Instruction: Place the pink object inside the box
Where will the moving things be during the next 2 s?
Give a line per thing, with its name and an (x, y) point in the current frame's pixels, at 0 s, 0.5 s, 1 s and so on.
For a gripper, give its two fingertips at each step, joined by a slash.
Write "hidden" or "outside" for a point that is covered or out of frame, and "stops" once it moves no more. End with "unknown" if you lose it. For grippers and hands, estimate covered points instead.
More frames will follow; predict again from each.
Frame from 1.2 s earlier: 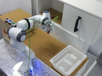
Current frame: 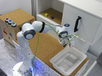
small pink block: (71, 46) (71, 52) (72, 57) hidden hidden
gripper: (71, 44)/(70, 43) (75, 50)/(74, 48) (74, 56)/(74, 54) (72, 59)/(72, 57) (72, 60)/(72, 57)

